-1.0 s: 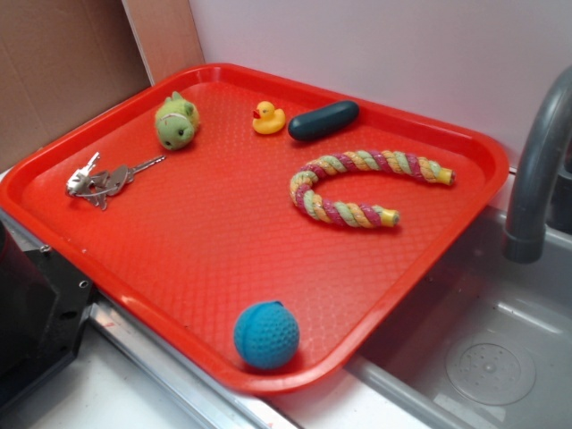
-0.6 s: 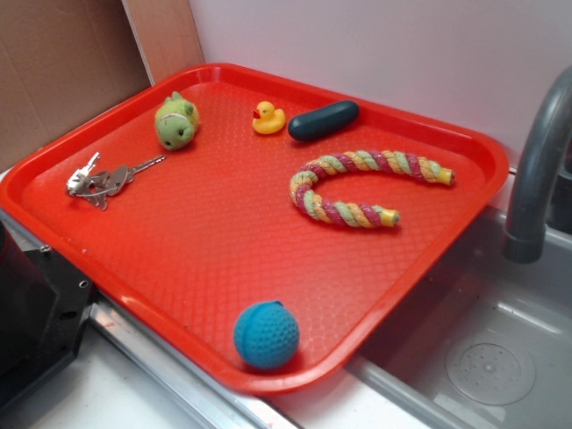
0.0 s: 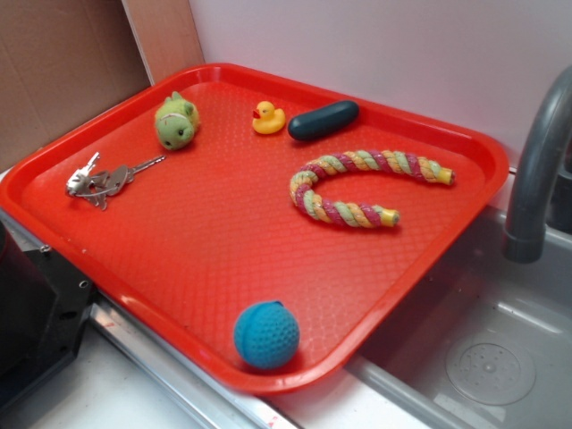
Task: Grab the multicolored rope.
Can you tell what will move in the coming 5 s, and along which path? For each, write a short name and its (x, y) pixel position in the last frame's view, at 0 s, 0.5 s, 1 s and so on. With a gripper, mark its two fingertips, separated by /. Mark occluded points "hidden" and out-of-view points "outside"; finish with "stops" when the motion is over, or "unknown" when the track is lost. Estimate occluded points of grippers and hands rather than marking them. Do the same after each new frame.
multicolored rope: (357, 186) (357, 186) (357, 186) (357, 186) (357, 186) (357, 186) (357, 186) (357, 186) (347, 195) (333, 203) (330, 184)
robot's right gripper: outside outside/(193, 19) (296, 5)/(317, 39) (341, 52)/(348, 100) (329, 57)/(337, 106) (390, 37)/(368, 79) (388, 98)/(362, 129) (361, 137)/(350, 178) (354, 154)/(347, 194) (317, 179)/(312, 222) (310, 180)/(310, 201)

